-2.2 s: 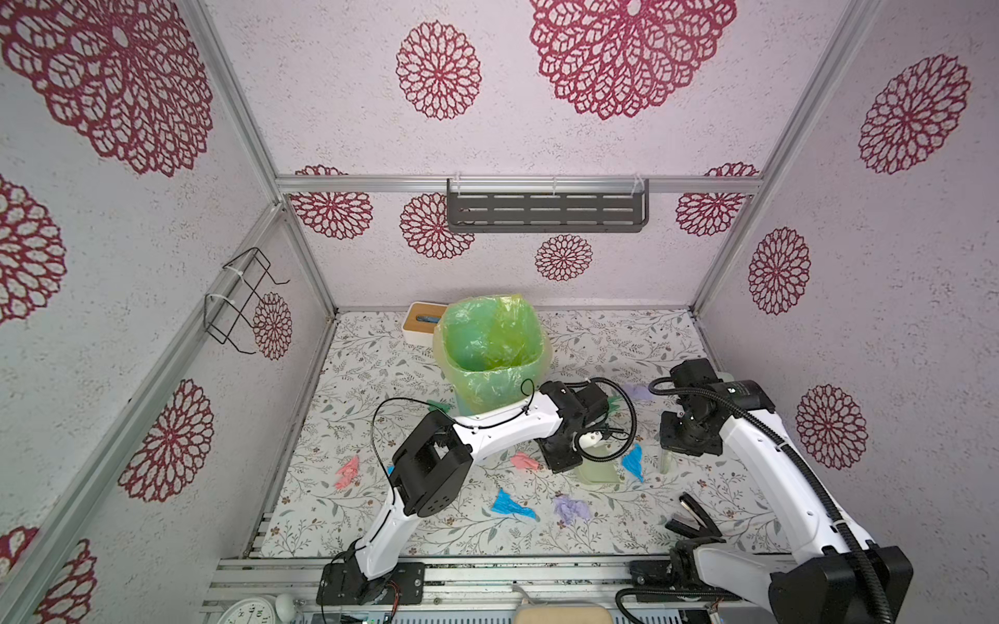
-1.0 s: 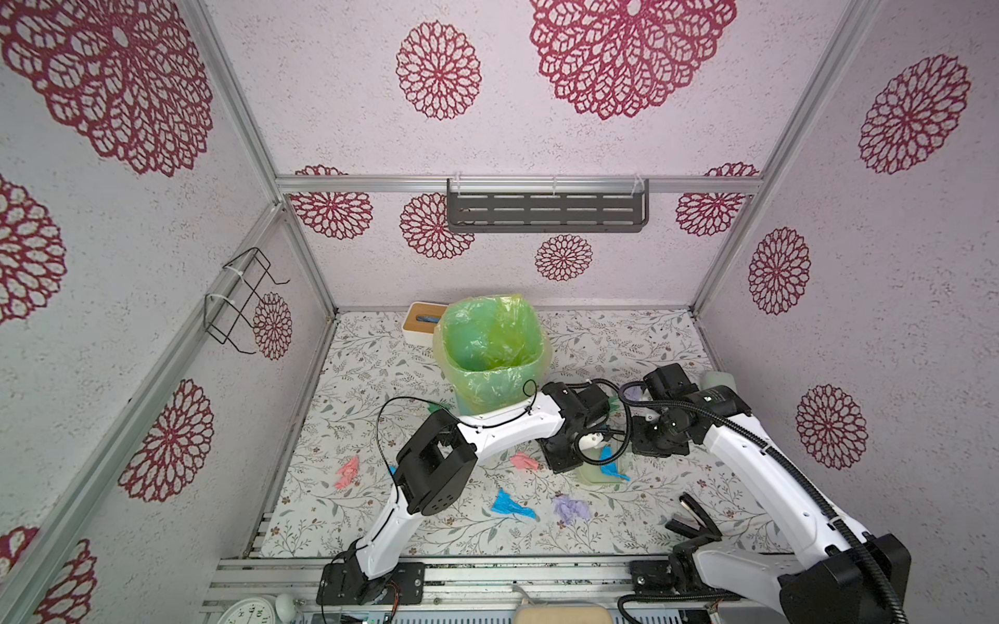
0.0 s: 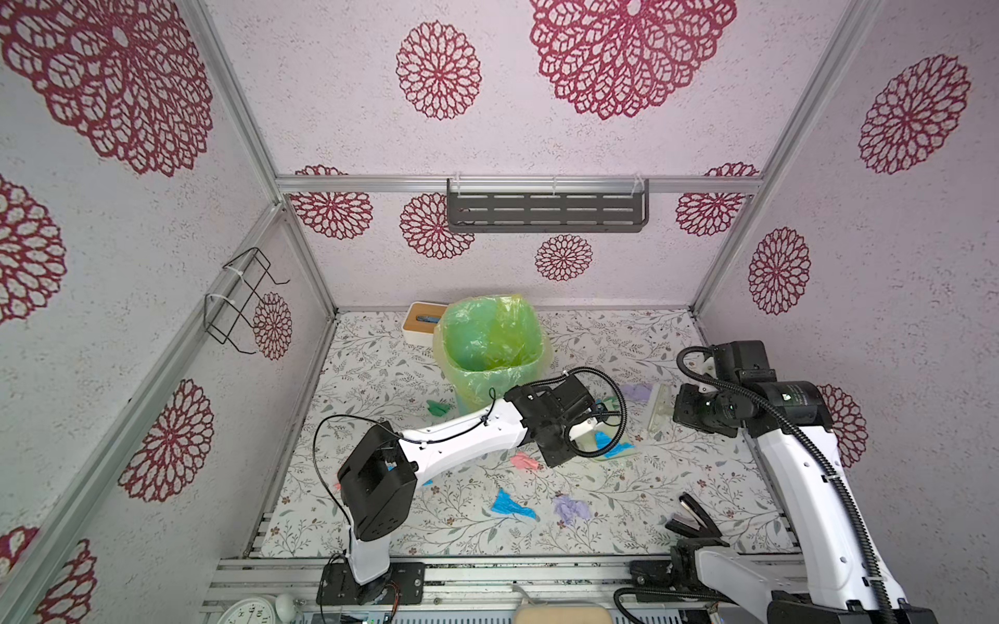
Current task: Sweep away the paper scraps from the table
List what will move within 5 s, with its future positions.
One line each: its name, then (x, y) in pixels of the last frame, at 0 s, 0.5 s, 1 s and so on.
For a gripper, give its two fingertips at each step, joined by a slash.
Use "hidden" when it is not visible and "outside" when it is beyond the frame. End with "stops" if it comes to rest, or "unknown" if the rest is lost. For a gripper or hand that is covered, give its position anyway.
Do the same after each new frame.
pale green dustpan: (601, 438) (610, 410) (613, 377) (571, 355) (494, 321) (481, 326) (478, 329) (480, 326) (483, 313) (508, 293) (534, 273)
pale green hand brush: (665, 409) (669, 400) (664, 398) (661, 395) (655, 391) (653, 390) (650, 390) (645, 392) (643, 394) (649, 396) (656, 398)
blue paper scrap: (612, 446) (617, 420) (619, 392) (578, 365) (496, 334) (479, 337) (476, 340) (483, 339) (512, 323) hidden hidden
robot's left gripper: (562, 445)/(566, 453) (563, 424)/(568, 433) (563, 401)/(570, 410) (529, 381)/(537, 389) (447, 357)/(457, 362) (430, 353)/(439, 359) (433, 350)/(440, 357) (445, 345)/(448, 354) (444, 334)/(445, 343) (440, 327)/(442, 336) (489, 310)/(495, 318)
robot's right gripper: (677, 412)/(682, 414) (682, 407)/(686, 409) (677, 405)/(681, 406) (676, 403)/(680, 404) (671, 398)/(675, 399) (671, 396)/(675, 398) (668, 395)/(672, 397) (663, 395)/(667, 397) (659, 395)/(663, 397) (659, 395)/(663, 397) (670, 400)/(674, 401)

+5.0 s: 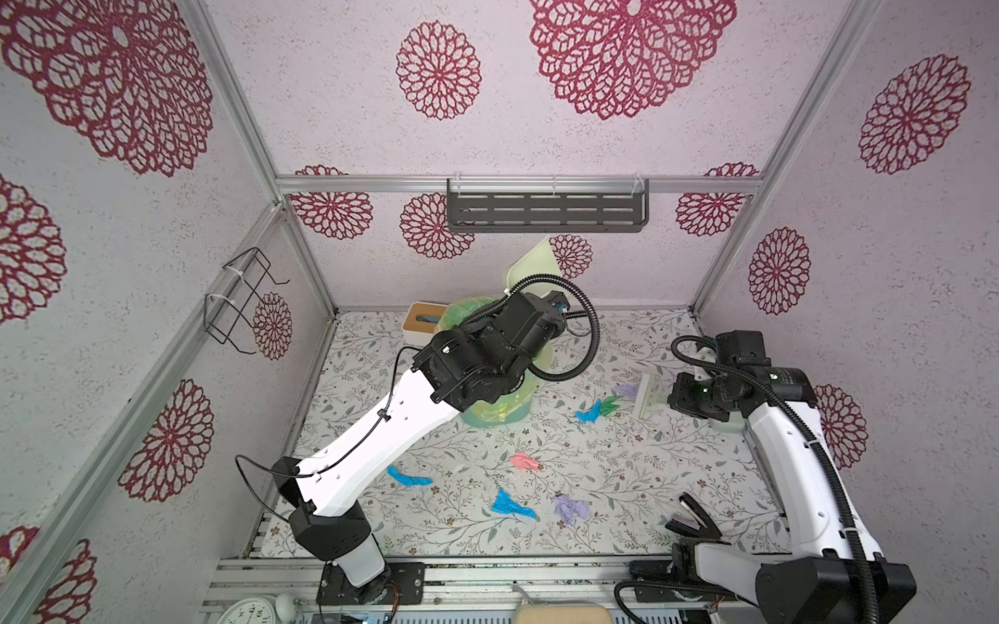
pale green dustpan: (534, 273) (580, 305) (594, 368) (585, 417) (573, 441) (567, 449) stops
pale green hand brush: (656, 398) (667, 385) (651, 371) (627, 361) (604, 363) (595, 378) (597, 390) (600, 396) stops
robot's left gripper: (489, 310)/(495, 318) (532, 335)/(538, 343) (554, 391)/(561, 399) (548, 436)/(554, 444) (537, 461)/(543, 468) (525, 466)/(531, 472) (529, 460)/(534, 466) stops
robot's right gripper: (670, 400)/(674, 401) (681, 390)/(686, 390) (660, 371)/(665, 371) (639, 358)/(643, 358) (615, 365)/(619, 364) (598, 384)/(602, 383) (600, 391)/(604, 389) (608, 391)/(612, 389) stops

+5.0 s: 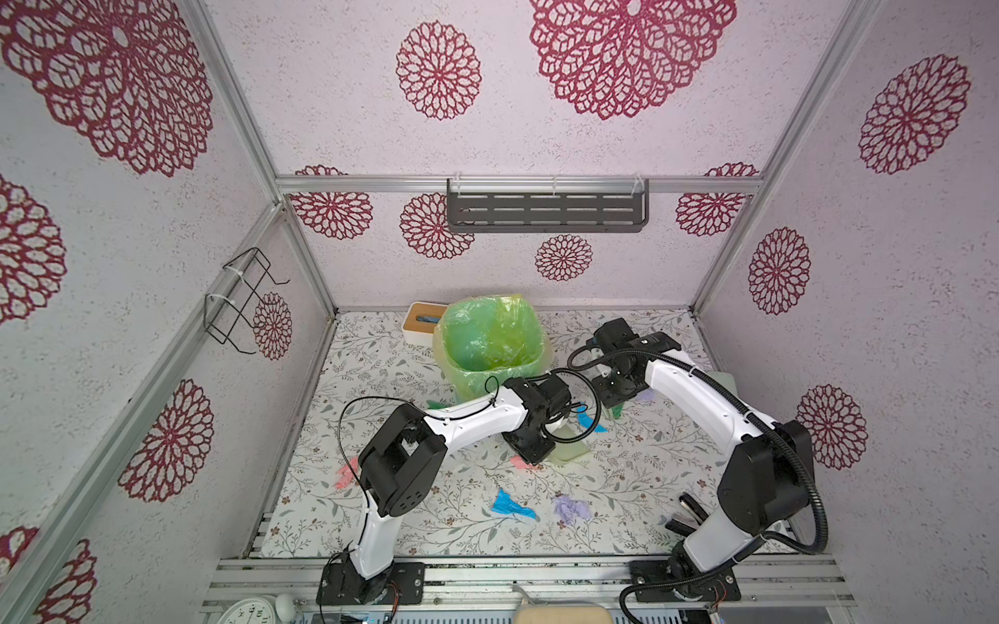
pale green dustpan: (565, 443) (565, 443) (565, 443) (571, 440) (583, 431) (591, 415) (560, 381) (497, 342) (450, 324) (456, 322) (464, 317)
pale green hand brush: (601, 401) (599, 402) (593, 412) (603, 405) (629, 389) (644, 379) (643, 377) (637, 376) (632, 374) stops
blue paper scrap: (590, 423) (590, 423) (570, 446) (574, 446) (588, 437) (599, 424) (569, 389) (504, 350) (453, 332) (453, 331) hidden
robot's left gripper: (529, 455)/(535, 461) (529, 455)/(535, 461) (531, 453)/(536, 459) (533, 452)/(539, 457) (532, 449)/(538, 454) (557, 440)/(563, 447) (539, 410)/(546, 418) (460, 372)/(470, 377) (412, 356)/(422, 360) (412, 343)/(420, 349) (434, 344)/(439, 352)
robot's right gripper: (610, 397)/(613, 395) (602, 401)/(606, 400) (587, 412)/(590, 410) (602, 410)/(605, 409) (636, 392)/(640, 391) (661, 387)/(665, 387) (662, 386)/(666, 386) (657, 382)/(661, 382) (652, 381)/(656, 381) stops

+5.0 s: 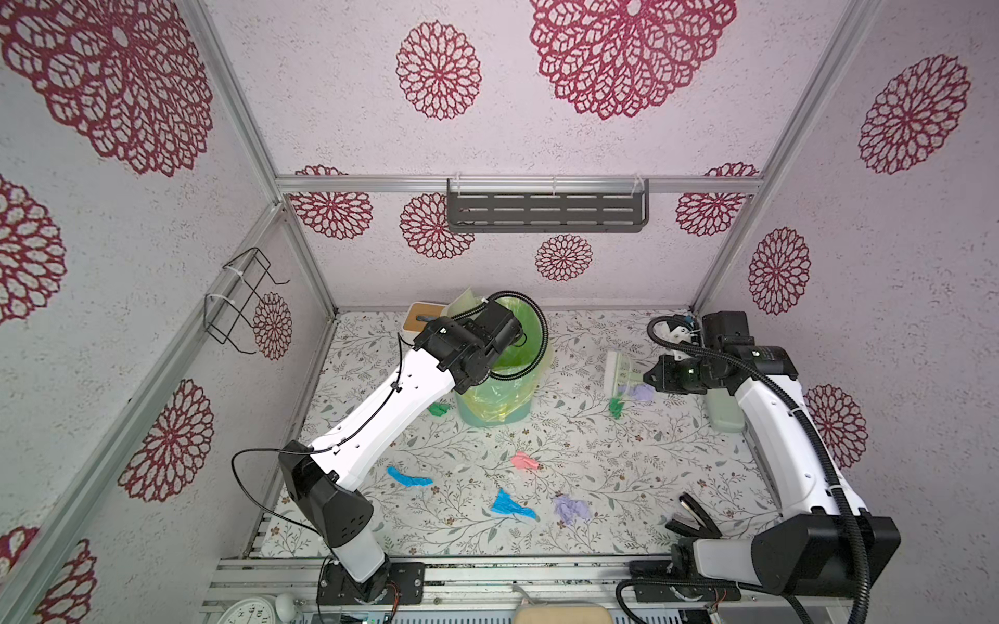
pale green dustpan: (464, 317) (468, 315) (475, 300) (489, 268) (562, 290) (602, 360) (594, 396) (588, 417) (582, 435) stops
pale green hand brush: (624, 374) (619, 375) (617, 376) (622, 375) (645, 382) (656, 400) (641, 399) (629, 392) (620, 385) (619, 384) (613, 392)
robot's left gripper: (434, 345)/(438, 353) (438, 332)/(439, 341) (439, 326)/(440, 334) (445, 301)/(450, 309) (518, 321)/(525, 330) (558, 385)/(565, 392) (552, 433)/(558, 440) (546, 448)/(552, 455) stops
robot's right gripper: (646, 379)/(650, 379) (642, 379)/(645, 379) (637, 378)/(641, 378) (640, 378)/(644, 378) (663, 384)/(667, 384) (669, 403)/(674, 403) (651, 406)/(656, 406) (639, 393)/(643, 392) (625, 386)/(629, 385) stops

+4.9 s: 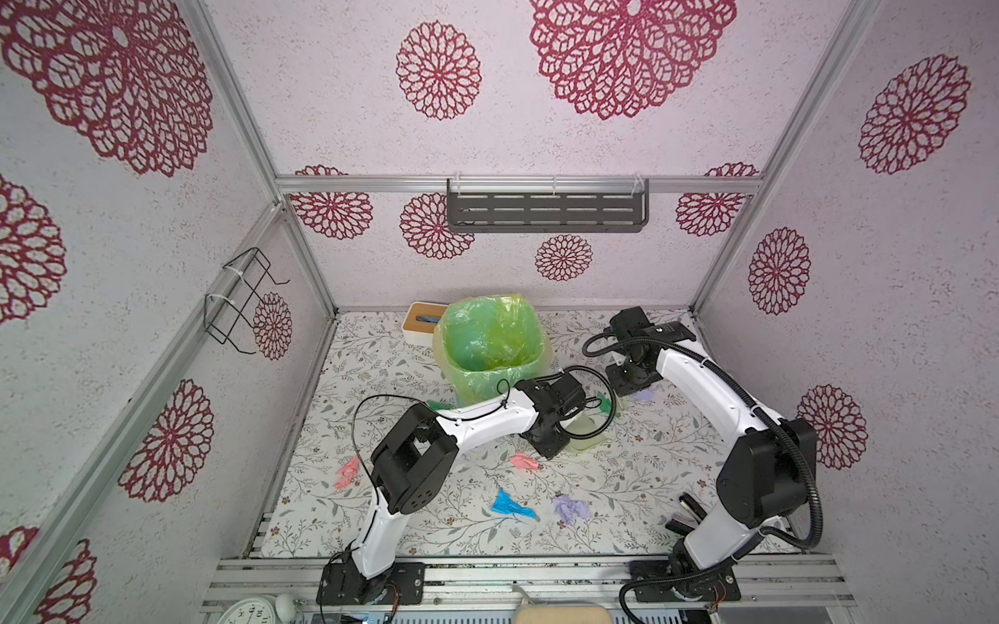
pale green dustpan: (584, 432) (579, 427) (579, 427) (578, 426) (578, 426) (578, 426) (588, 410) (591, 388) (550, 359) (508, 331) (479, 324)
pale green hand brush: (615, 390) (602, 398) (600, 398) (597, 399) (599, 396) (622, 382) (635, 381) (642, 381) (639, 378) stops
green paper scrap: (604, 404) (592, 412) (585, 417) (579, 422) (574, 426) (574, 426) (589, 413) (596, 396) (556, 369) (516, 343) (480, 337)
robot's left gripper: (545, 443)/(550, 449) (544, 440)/(549, 446) (544, 442)/(549, 447) (544, 442)/(549, 447) (542, 440)/(547, 445) (541, 441)/(546, 446) (550, 431)/(556, 437) (566, 414)/(572, 421) (557, 393)/(564, 400) (491, 364)/(499, 370) (433, 356)/(442, 360)
robot's right gripper: (624, 386)/(628, 385) (609, 393)/(612, 392) (615, 389)/(619, 387) (605, 393)/(609, 391) (598, 401)/(602, 399) (632, 381)/(636, 381) (651, 381)/(655, 381) stops

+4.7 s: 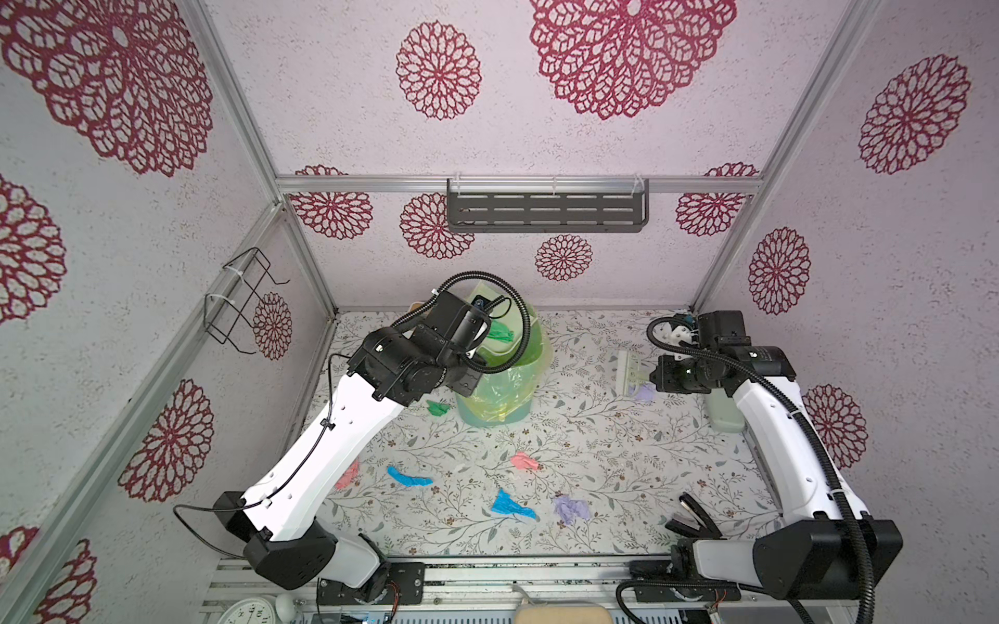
pale green dustpan: (492, 320) (470, 328) (471, 328) (470, 326) (469, 324) (465, 321) (475, 292) (563, 278) (606, 334) (611, 377) (603, 399)
pale green hand brush: (634, 373) (632, 373) (631, 374) (627, 375) (624, 376) (621, 376) (626, 376) (655, 368) (676, 373) (682, 380) (679, 385)
green paper scrap: (499, 332) (467, 340) hidden hidden hidden hidden hidden hidden hidden hidden hidden
robot's left gripper: (462, 359)/(471, 364) (425, 354)/(434, 359) (421, 346)/(428, 352) (441, 345)/(446, 353) (440, 338)/(443, 347) (437, 339)/(439, 347) (441, 317)/(445, 325) (521, 315)/(527, 323) (568, 366)/(575, 374) (573, 401)/(579, 408) (566, 415)/(572, 421)
robot's right gripper: (653, 378)/(657, 378) (651, 378)/(655, 378) (649, 378)/(653, 379) (647, 379)/(651, 379) (644, 379)/(648, 380) (642, 379)/(645, 380) (644, 379)/(648, 380) (669, 372)/(673, 372) (691, 374)/(696, 374) (690, 378)/(695, 378) (686, 380)/(690, 380)

